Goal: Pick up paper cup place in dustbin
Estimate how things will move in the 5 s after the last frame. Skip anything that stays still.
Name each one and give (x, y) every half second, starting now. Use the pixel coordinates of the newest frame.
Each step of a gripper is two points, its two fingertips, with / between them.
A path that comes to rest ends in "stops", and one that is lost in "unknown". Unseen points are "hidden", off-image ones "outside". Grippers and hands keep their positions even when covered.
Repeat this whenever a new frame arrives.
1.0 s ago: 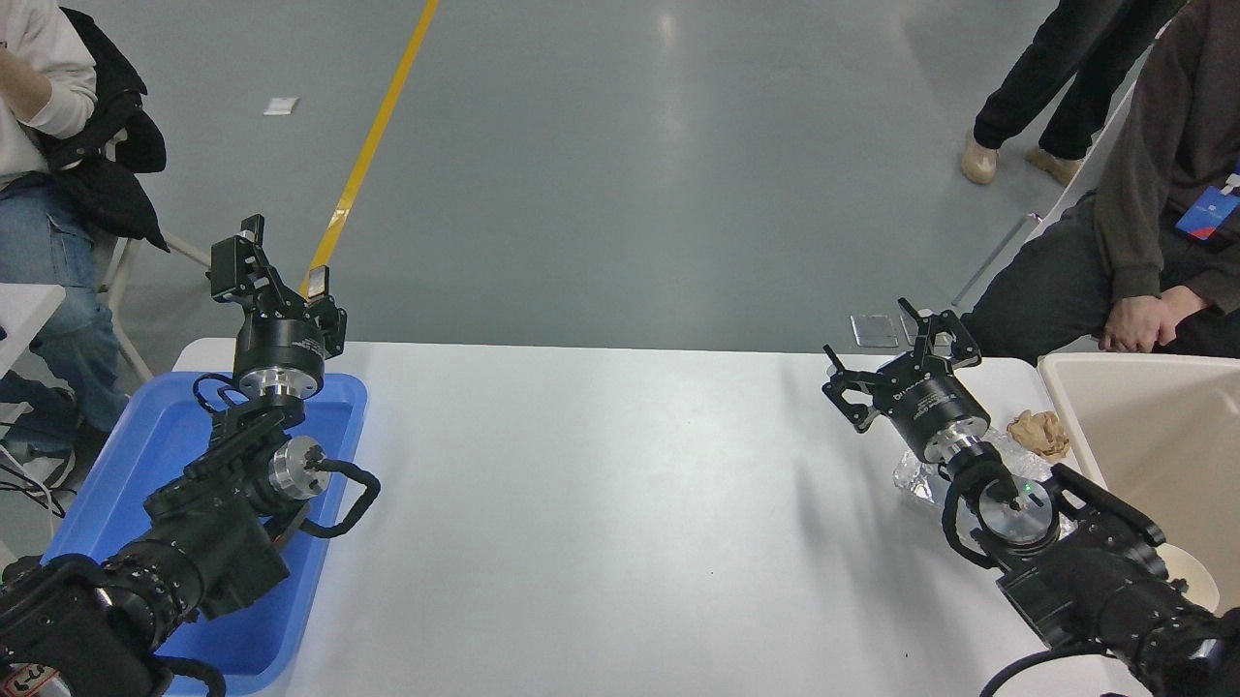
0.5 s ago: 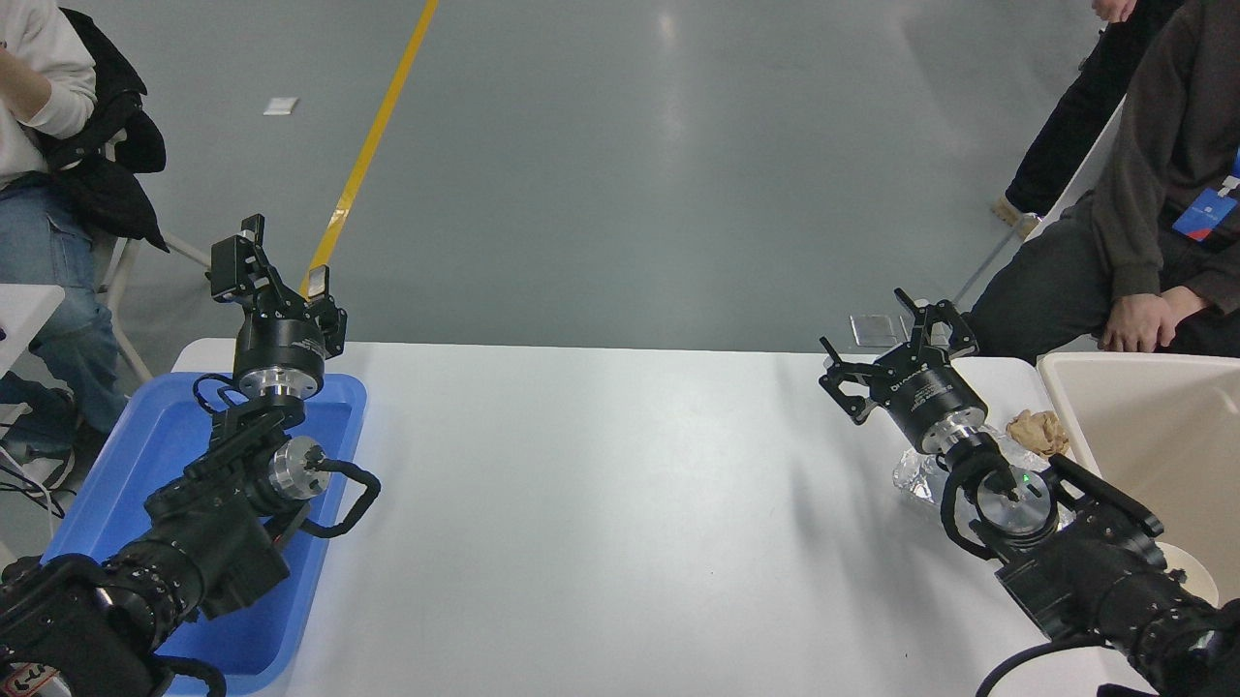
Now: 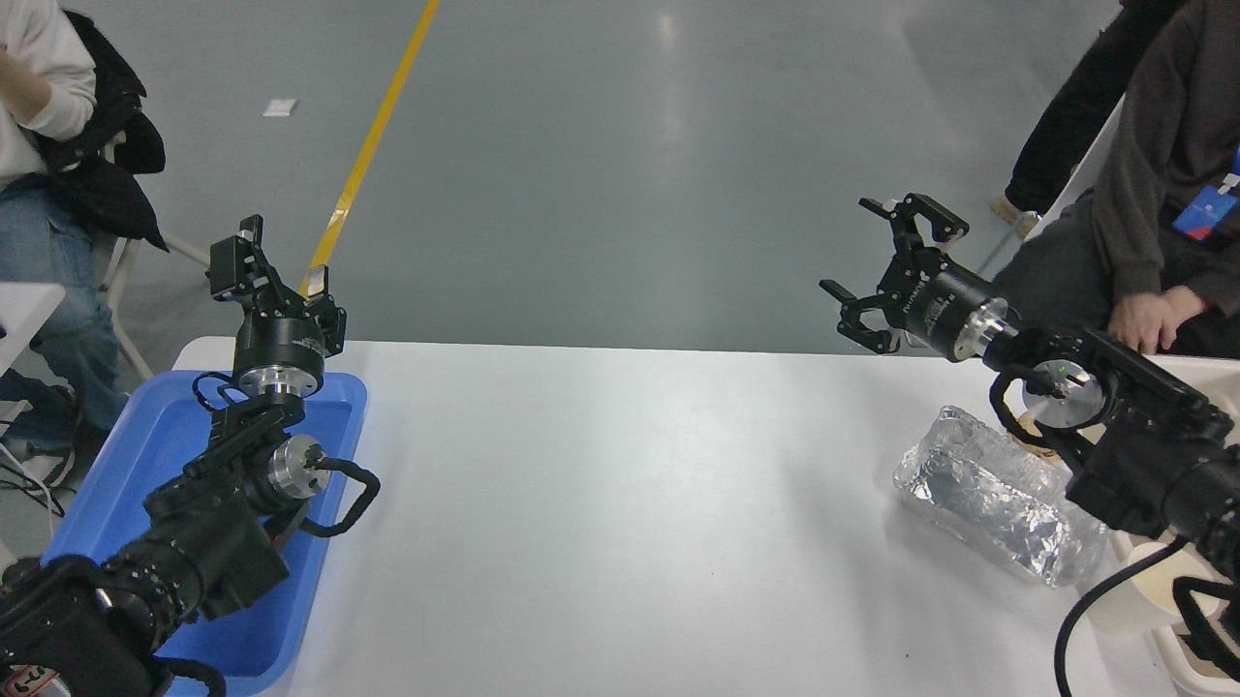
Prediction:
white paper cup: (1151, 589) (1151, 589) (1151, 589) (1151, 589) (1151, 589) (1151, 589) (1151, 589) (1151, 589) (1161, 584) (1201, 579) (1233, 420)
robot's right gripper: (855, 205)/(822, 281) (841, 255)/(892, 305) (906, 372)/(996, 362) (911, 422)/(1016, 394) (992, 420)/(1107, 397) (1207, 493)/outside (1175, 579)/outside (1207, 593)/outside (1212, 585)/(1212, 585) outside outside

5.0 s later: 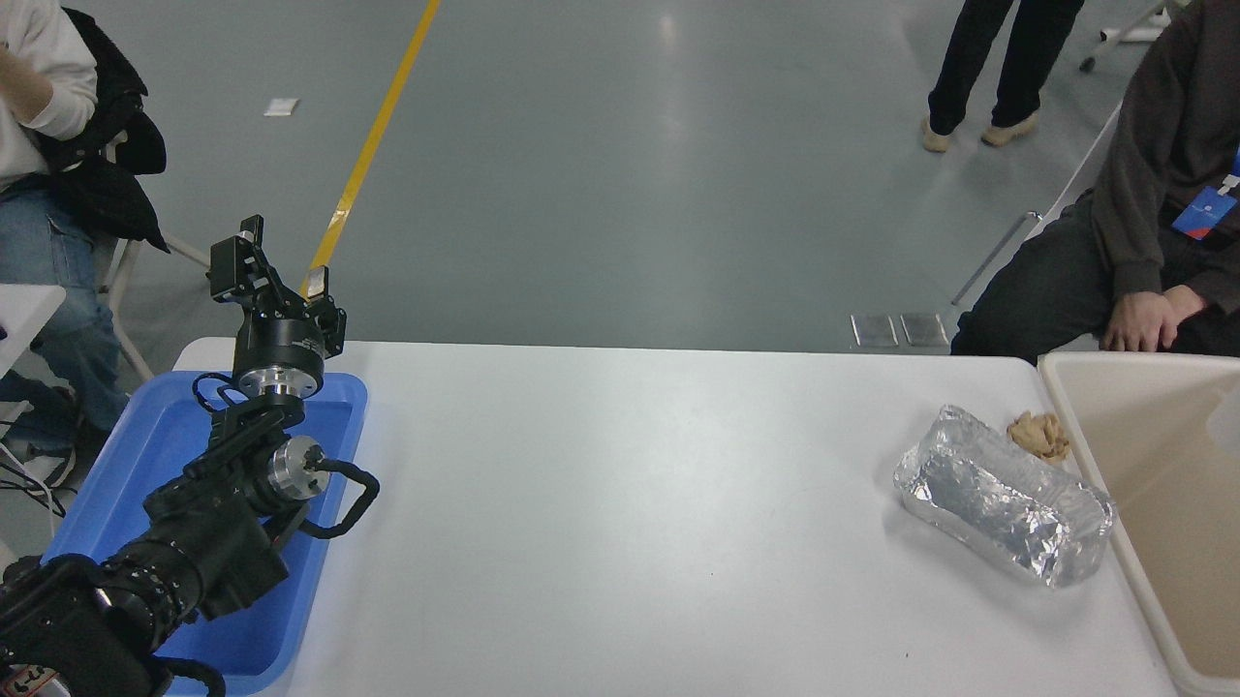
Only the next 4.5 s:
white paper cup: (1234, 416) hidden hidden hidden (1224, 523) (1207, 542) hidden hidden hidden hidden
robot's right gripper: outside outside outside outside outside (1220, 545)/outside (1227, 535)/outside (1202, 451)/outside (1105, 385)/(1204, 378) (941, 378)/(1031, 358)

